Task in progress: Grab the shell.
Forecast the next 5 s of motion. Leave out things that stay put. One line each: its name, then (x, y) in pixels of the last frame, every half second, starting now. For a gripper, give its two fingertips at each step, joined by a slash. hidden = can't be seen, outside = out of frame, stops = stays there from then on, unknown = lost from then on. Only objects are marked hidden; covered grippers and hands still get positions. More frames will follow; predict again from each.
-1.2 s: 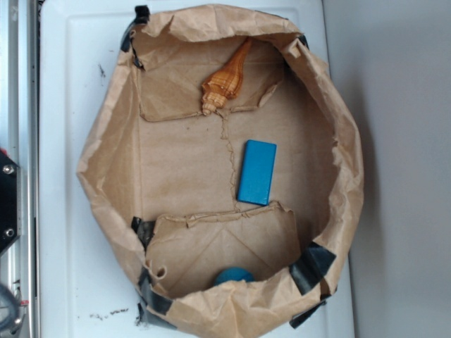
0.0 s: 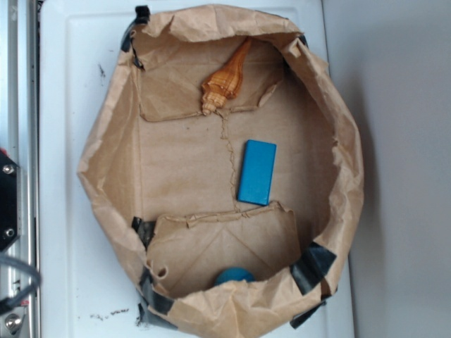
black robot gripper: outside outside outside (213, 193)/(179, 137) (227, 189)/(191, 133) (244, 180)/(205, 125) (259, 153)/(216, 101) (273, 126)/(227, 78) (275, 132)/(225, 83) (266, 128)/(212, 81) (259, 118)/(205, 78)

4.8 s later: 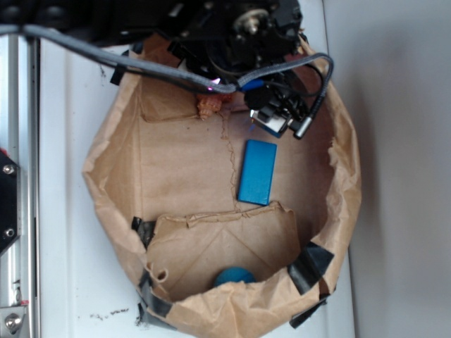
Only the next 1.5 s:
orange spiral seashell: (221, 85) (222, 89) (232, 108) (229, 124)
black robot gripper: (260, 122)/(204, 77) (258, 114)/(211, 81) (261, 113)/(238, 93) (254, 117)/(242, 105)

